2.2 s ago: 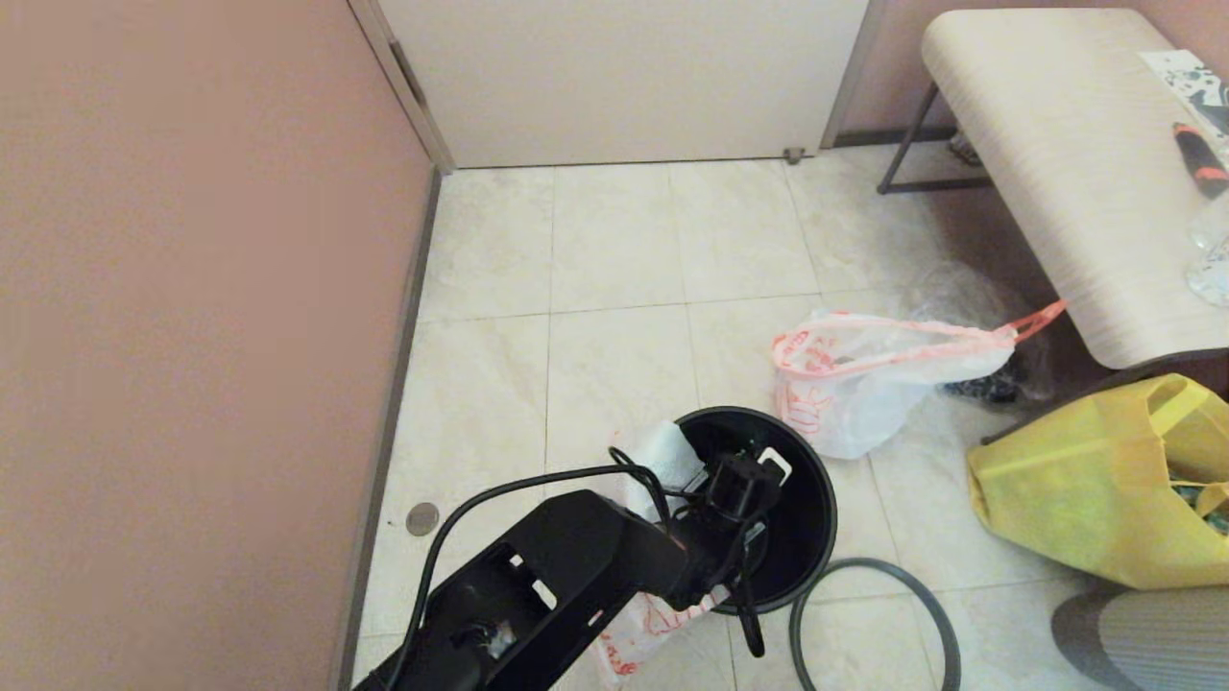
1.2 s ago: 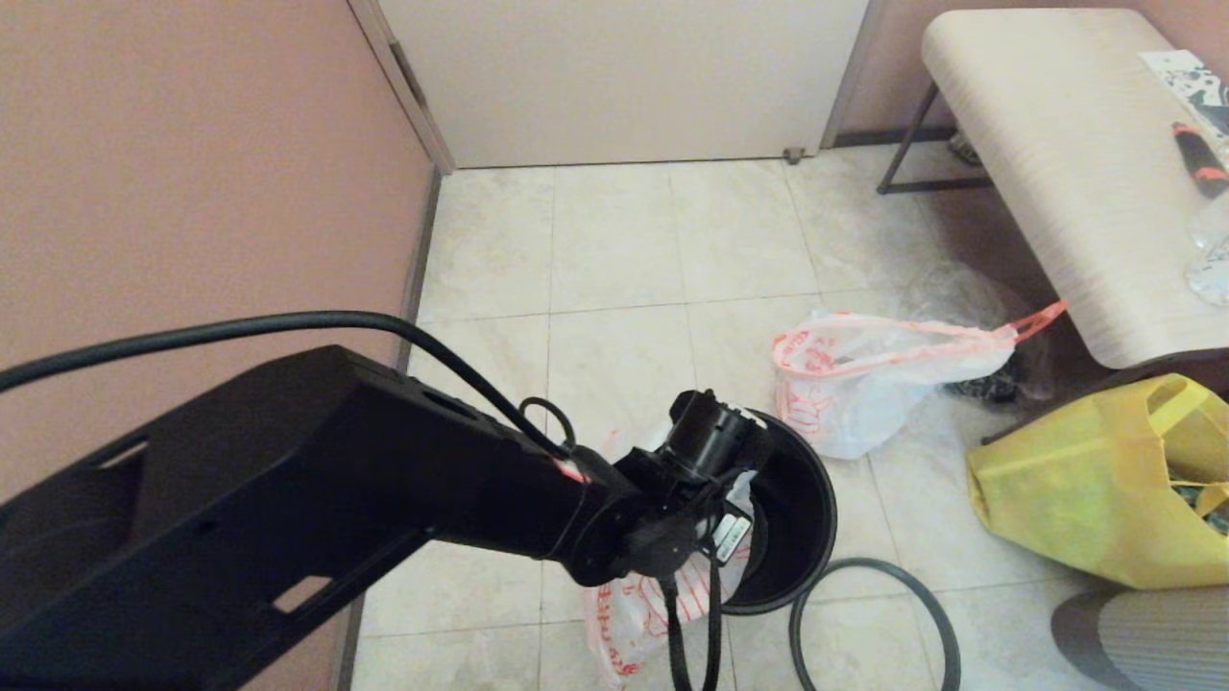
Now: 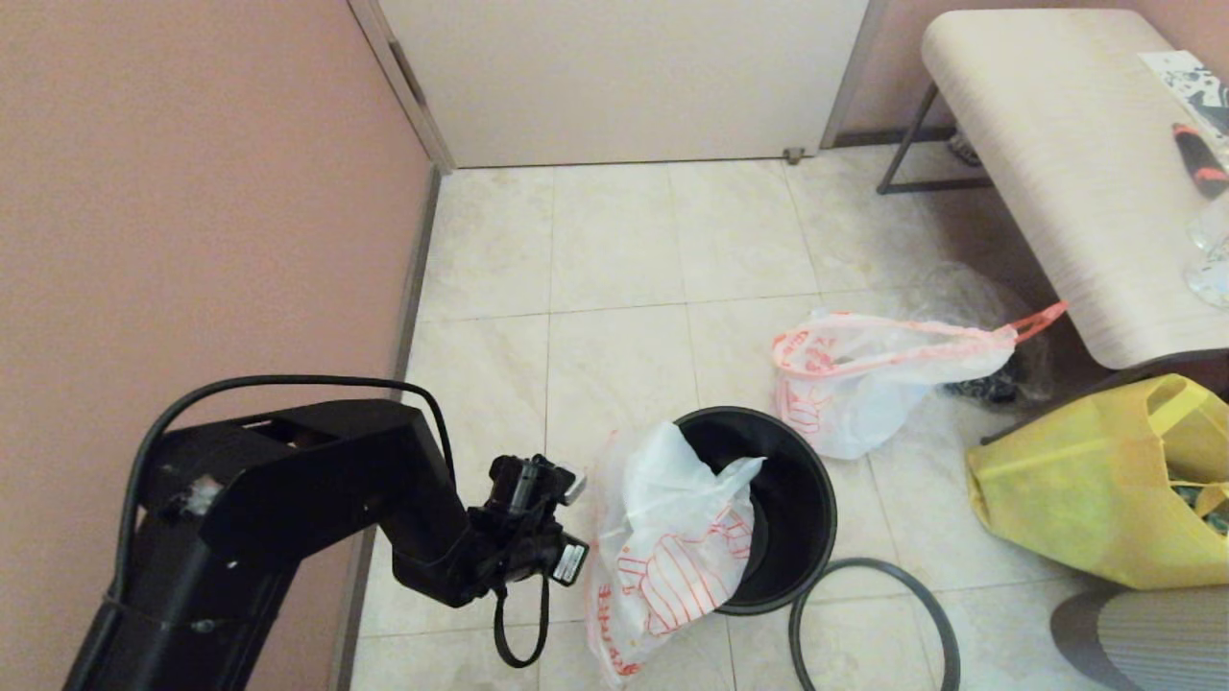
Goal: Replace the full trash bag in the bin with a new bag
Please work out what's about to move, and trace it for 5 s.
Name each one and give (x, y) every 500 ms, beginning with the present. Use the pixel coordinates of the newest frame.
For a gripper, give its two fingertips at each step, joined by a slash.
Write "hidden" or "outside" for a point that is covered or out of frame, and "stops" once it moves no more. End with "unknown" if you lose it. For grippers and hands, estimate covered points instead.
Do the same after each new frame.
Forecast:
robot's left gripper: (567, 540)/(573, 543) (562, 525)/(595, 545) (570, 565)/(606, 593) (559, 561)/(596, 600) (566, 555)/(602, 615) (582, 567)/(622, 638) (609, 570)/(650, 647) (616, 567)/(654, 629) (631, 606)/(633, 608) (641, 589)/(642, 591) (734, 515)/(735, 516)

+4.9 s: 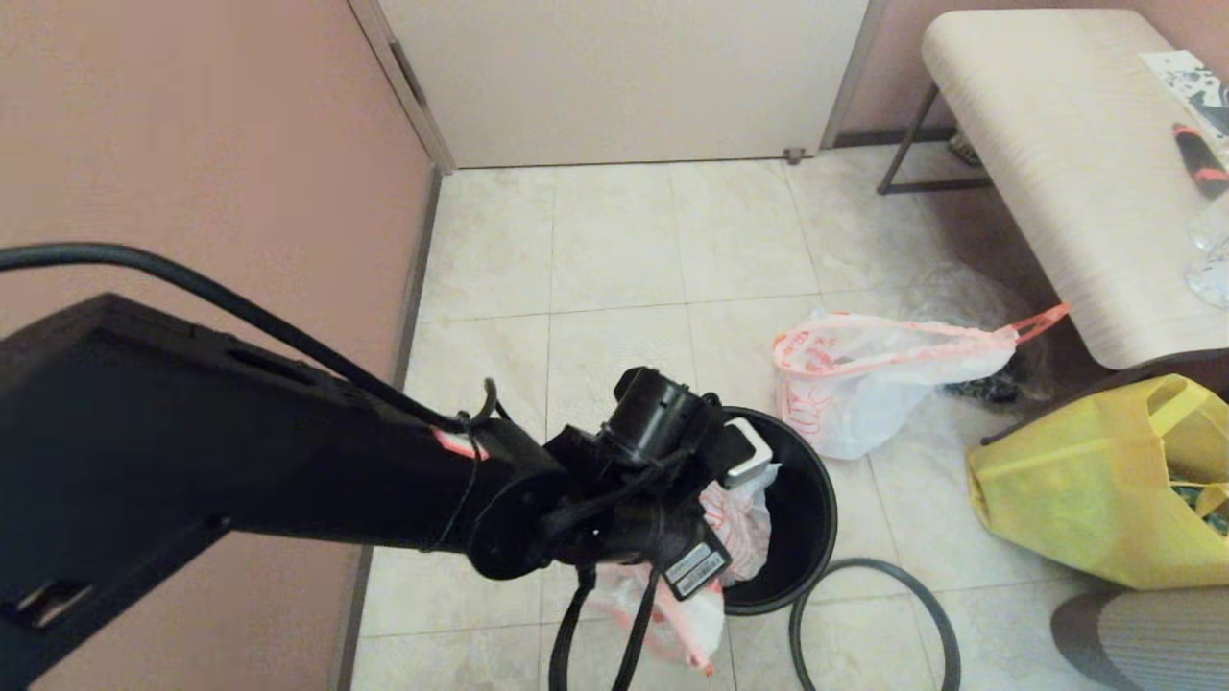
white plastic bag with red print: (688, 543) (705, 545) (737, 547) (736, 548) (731, 550) (730, 551) (732, 550) (732, 549) (739, 546) (749, 542) (748, 525)
robot's left gripper: (704, 527)/(705, 528) (810, 485)/(812, 486) (838, 460)/(843, 464) (792, 431)/(839, 469) (758, 451)/(834, 499) (681, 585)/(682, 586) (620, 650)/(622, 651) (600, 688)/(601, 689) (614, 635)/(616, 636) (638, 604)/(640, 605) (668, 513)/(669, 513)
robot's right gripper: outside outside outside outside outside outside outside outside outside (1003, 592)/(1005, 592) (849, 558)/(851, 557)

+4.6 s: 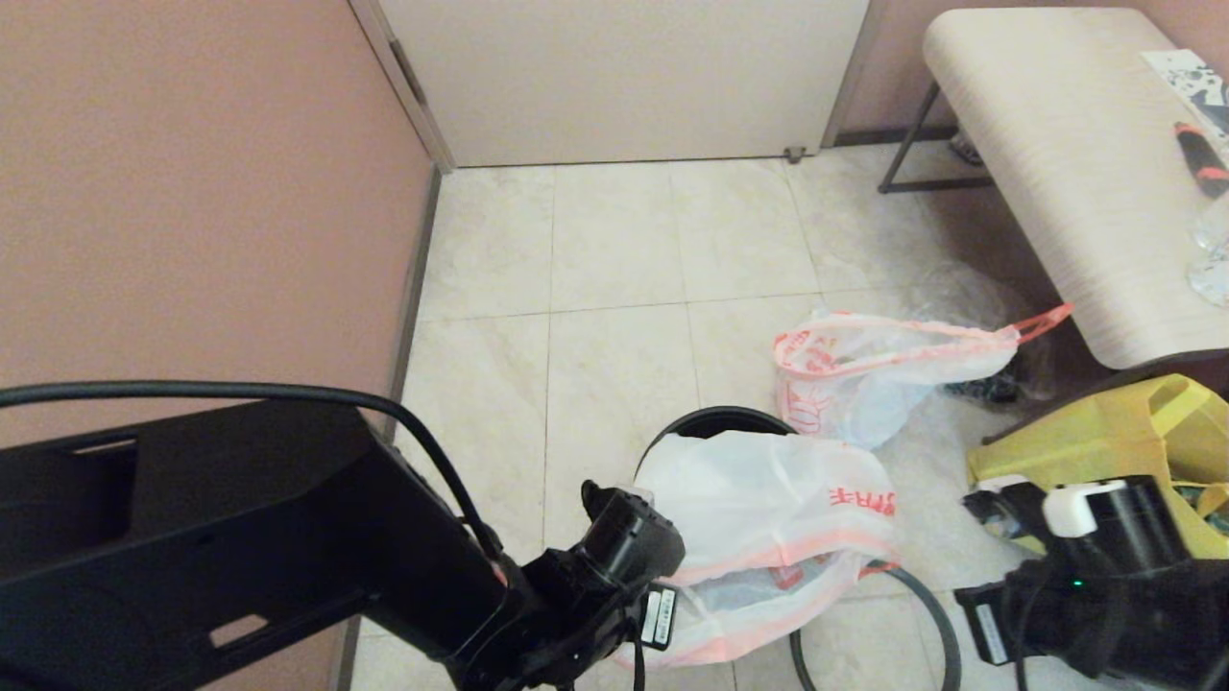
white plastic bag with red print: (751, 541) (747, 521) (740, 498) (731, 475) (736, 489) (739, 502) stops
robot's left gripper: (640, 589)/(641, 589) (672, 502)/(673, 502) (639, 459)/(640, 459) (611, 431)/(612, 430) (628, 457)/(630, 457) (571, 561)/(573, 561) (568, 560)/(614, 553) (596, 542)/(646, 535) (616, 513)/(617, 513) (608, 509)/(609, 508) (600, 506)/(601, 505)
robot's right gripper: (961, 590)/(962, 590) (839, 554)/(840, 553) (841, 507)/(842, 506) (835, 421)/(837, 421) (837, 441)/(838, 441) (835, 438)/(837, 438) (831, 438)/(832, 438) (829, 438)/(831, 438) (850, 491)/(852, 491) (873, 579)/(889, 582) (846, 554)/(907, 570)

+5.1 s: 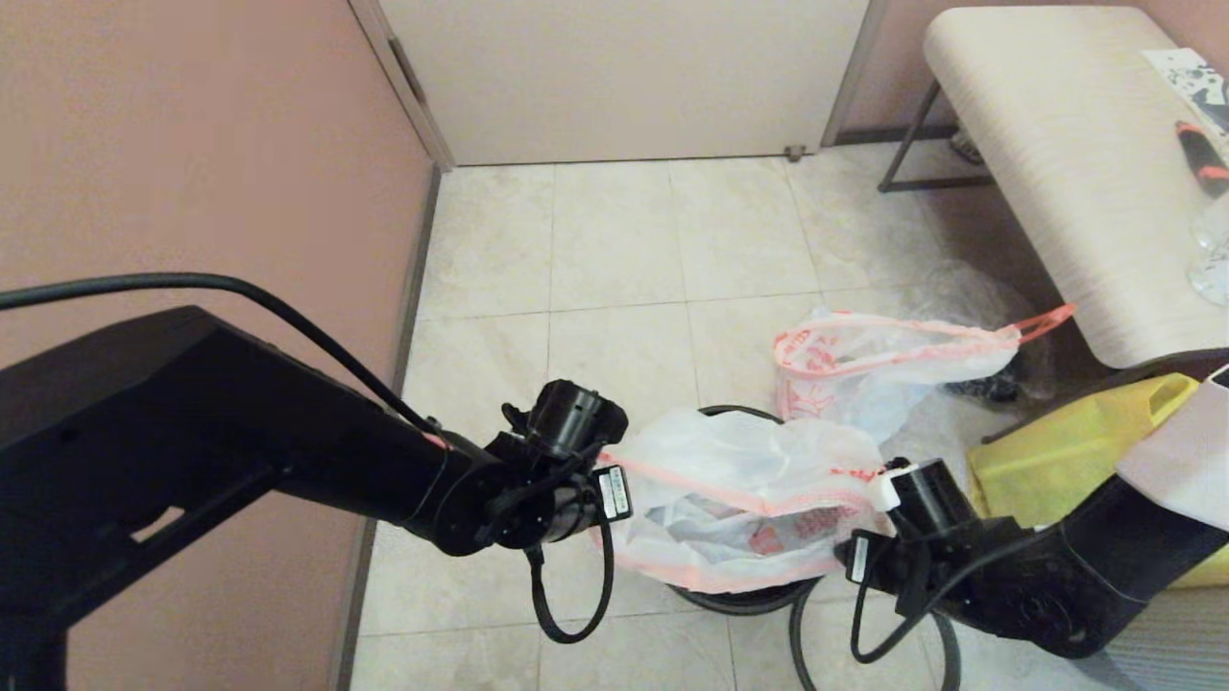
white plastic bag with red print: (741, 497) (726, 477) (726, 468) (735, 474) (732, 476) (725, 467) (724, 465) (720, 488) (708, 503) (692, 464) (666, 456)
black round trash bin: (734, 511) (722, 491) (718, 491) (716, 491) (715, 491) (714, 491) (714, 491) (713, 491) (711, 490) (684, 452) (662, 441)
robot's left gripper: (596, 501)/(598, 501) (590, 497)/(592, 497) (598, 486)/(599, 486) (611, 471)/(612, 471) (604, 463)/(605, 462) (593, 458)/(594, 457) (587, 465)/(589, 465) (585, 529)/(586, 529) (585, 539)/(586, 538) (556, 493)/(558, 493) (537, 492)/(538, 491)
robot's right gripper: (842, 548)/(908, 567) (827, 498)/(868, 512) (864, 472)/(865, 472) (855, 521)/(871, 534) (809, 502)/(852, 544) (806, 475)/(834, 506) (837, 480)/(837, 481) (850, 541)/(851, 542) (825, 519)/(827, 520) (795, 460)/(796, 461) (758, 447)/(759, 447)

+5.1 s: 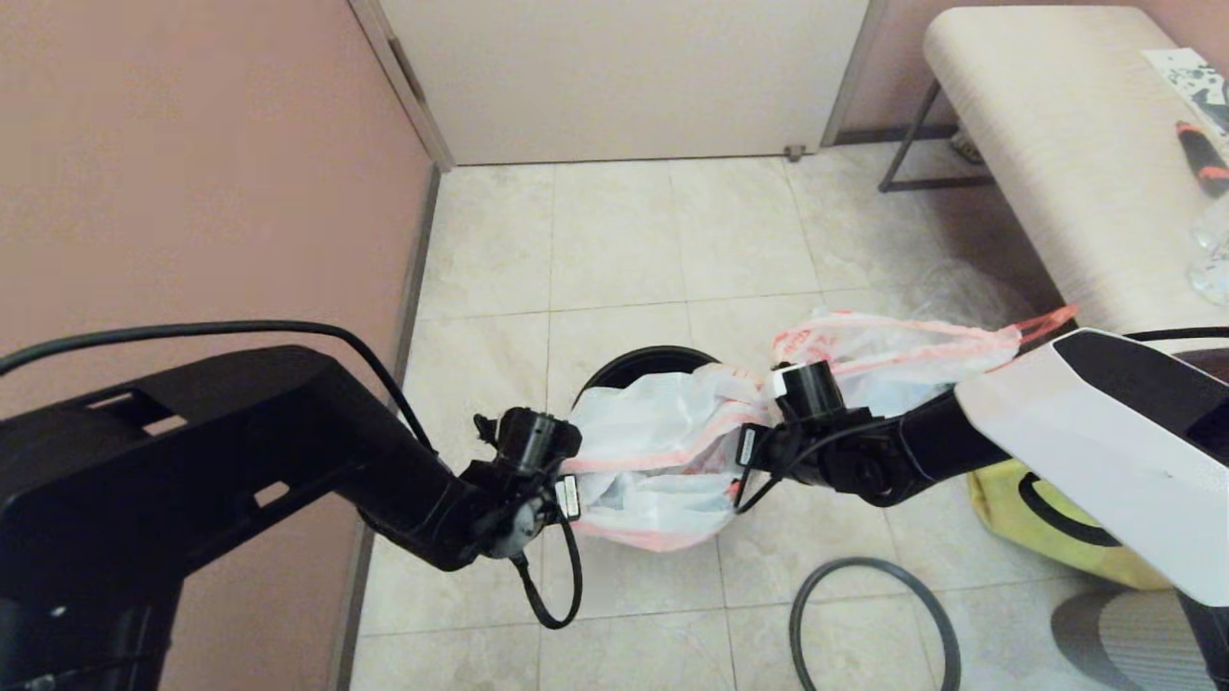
white plastic bag with red print: (663, 455) (666, 456) (665, 451) (660, 450) (658, 451) (662, 451) (665, 451) (667, 451) (667, 455) (625, 482) (622, 474)
black round trash bin: (659, 440) (659, 441) (656, 436) (654, 434) (653, 434) (654, 434) (656, 434) (659, 434) (657, 436) (619, 463) (616, 453)
robot's left gripper: (540, 495)/(542, 495) (549, 494)/(551, 494) (558, 461)/(559, 461) (529, 486)/(565, 483) (501, 499)/(567, 486) (532, 493)/(603, 479) (548, 488)/(622, 471) (573, 477)/(626, 464) (592, 472)/(603, 470) (538, 488)/(547, 485) (530, 468)/(539, 464)
robot's right gripper: (756, 447)/(757, 447) (758, 454)/(759, 454) (757, 433)/(758, 433) (757, 434)/(758, 434) (760, 432)/(761, 432) (759, 434)/(760, 434) (759, 436)/(761, 436) (759, 436)/(760, 437) (755, 437)/(756, 437) (723, 467)/(724, 467) (710, 521)/(753, 517)

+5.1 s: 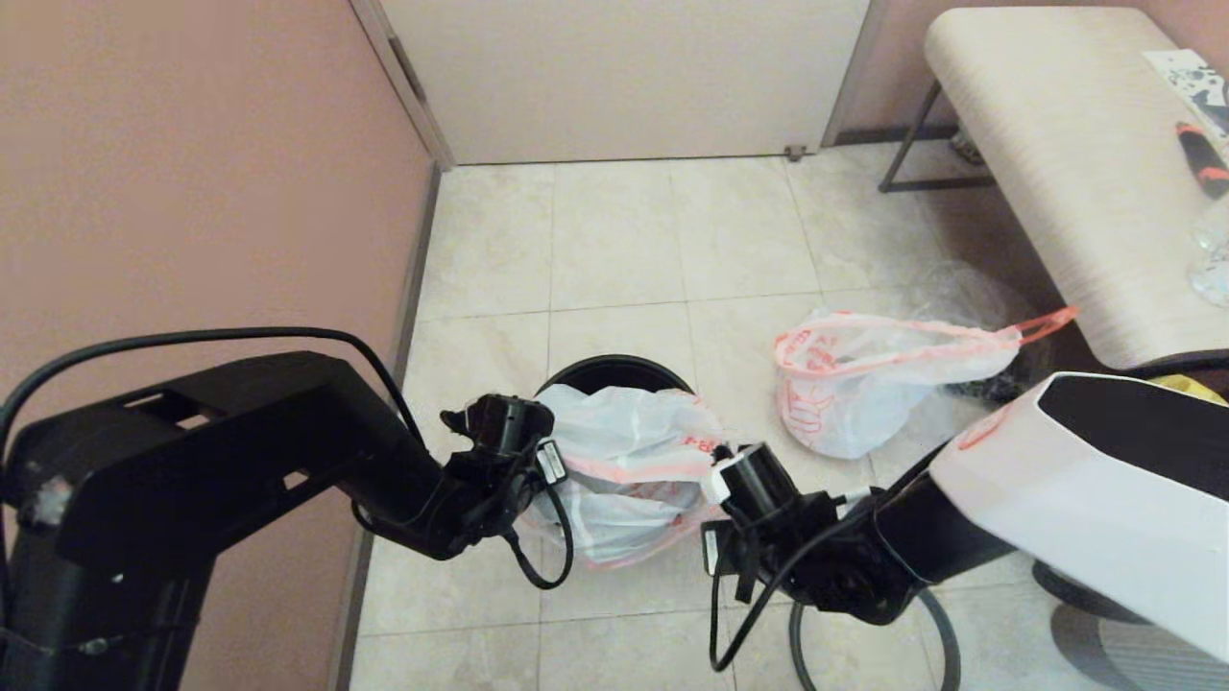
white plastic bag with red print: (622, 472) (625, 471) (628, 479) (636, 490) (644, 493) (652, 496) (656, 498) (657, 500) (665, 497) (673, 495) (678, 503)
black round trash bin: (616, 451) (616, 447) (621, 455) (631, 470) (638, 476) (646, 482) (651, 486) (653, 488) (658, 491) (664, 495) (670, 501)
robot's left gripper: (529, 466)/(537, 463) (528, 465)/(536, 461) (533, 468)/(541, 465) (552, 500)/(561, 497) (565, 505)/(574, 503) (566, 505)/(574, 503) (566, 505)/(574, 503) (569, 507)/(577, 506) (573, 512)/(581, 511) (579, 515)/(587, 514) (585, 517)/(593, 516)
robot's right gripper: (710, 532)/(758, 527) (715, 526)/(751, 521) (732, 494)/(733, 494) (747, 448)/(749, 448) (753, 428)/(755, 428) (773, 430)/(775, 430) (743, 474)/(744, 474) (703, 463)/(704, 463) (724, 392)/(726, 392) (732, 375)/(734, 375) (720, 407)/(721, 407)

